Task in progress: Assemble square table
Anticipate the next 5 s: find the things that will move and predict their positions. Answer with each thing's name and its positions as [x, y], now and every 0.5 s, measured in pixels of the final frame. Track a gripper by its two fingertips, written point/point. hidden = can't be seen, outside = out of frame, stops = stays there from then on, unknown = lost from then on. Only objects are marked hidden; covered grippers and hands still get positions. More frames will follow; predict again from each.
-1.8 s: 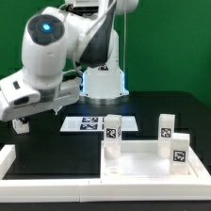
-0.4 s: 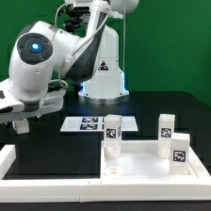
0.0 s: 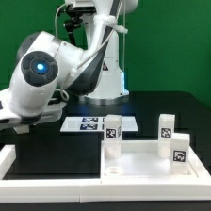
white table leg: [20, 125] [20, 125] [20, 125] [21, 124] [21, 124] [27, 117] [34, 113] [36, 111] [55, 90] [43, 89] [77, 95]
gripper: [5, 129]/[29, 126] [3, 130]/[28, 126] [10, 126]/[30, 123] [15, 125]/[26, 124] [15, 124]/[26, 123] [21, 112]/[33, 111] [26, 114]/[39, 113] [24, 113]/[38, 113] [46, 86]/[62, 86] [35, 80]/[52, 82] [69, 88]/[86, 87]

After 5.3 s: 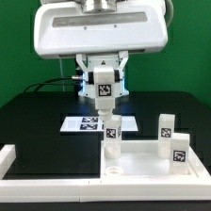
white table leg: [105, 92] [96, 95] [99, 129] [103, 126] [101, 124] [96, 127] [114, 138] [115, 142] [115, 146] [114, 150] [113, 152]
gripper: [94, 83]/[113, 82] [85, 87]/[104, 86] [92, 118]/[109, 120] [98, 113]/[115, 114] [94, 113]/[112, 114] [90, 119]/[107, 118] [102, 131]/[119, 130] [102, 136]/[119, 135] [105, 138]/[122, 137] [104, 143]/[120, 142] [103, 144]/[120, 143]

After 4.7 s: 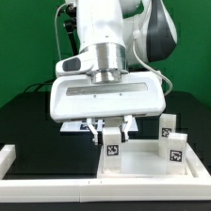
gripper: [102, 144]/[119, 143] [98, 145]/[125, 143] [93, 146]/[130, 143] [96, 143]/[134, 139] [99, 142]/[137, 134] [102, 142]/[140, 133] [95, 145]/[133, 139] [99, 148]/[131, 143] [107, 146]/[123, 145] [110, 145]/[121, 147] [116, 144]/[120, 147]

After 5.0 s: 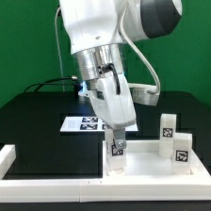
gripper: [116, 144]/[120, 147] [106, 145]/[137, 145] [106, 147]/[144, 142] [114, 145]/[137, 143] [109, 145]/[124, 146] [112, 145]/[118, 148] [104, 146]/[128, 148] [98, 149]/[134, 146] [110, 149]/[132, 147] [109, 149]/[124, 149] [112, 149]/[119, 152]

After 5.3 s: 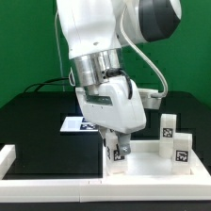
gripper: [111, 148]/[123, 153] [105, 149]/[139, 149] [97, 152]/[134, 146] [107, 150]/[124, 148] [108, 147]/[123, 148] [116, 146]/[119, 150] [112, 145]/[124, 152] [102, 147]/[132, 150] [98, 149]/[134, 148] [108, 148]/[122, 149] [112, 145]/[114, 149]

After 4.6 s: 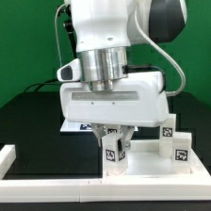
gripper: [108, 148]/[121, 149] [114, 145]/[115, 150] [117, 145]/[115, 150] [111, 144]/[131, 152] [101, 147]/[135, 148] [103, 150]/[134, 149] [111, 149]/[126, 151] [115, 147]/[119, 152] [121, 146]/[120, 153] [118, 147]/[112, 153] [123, 143]/[109, 158]

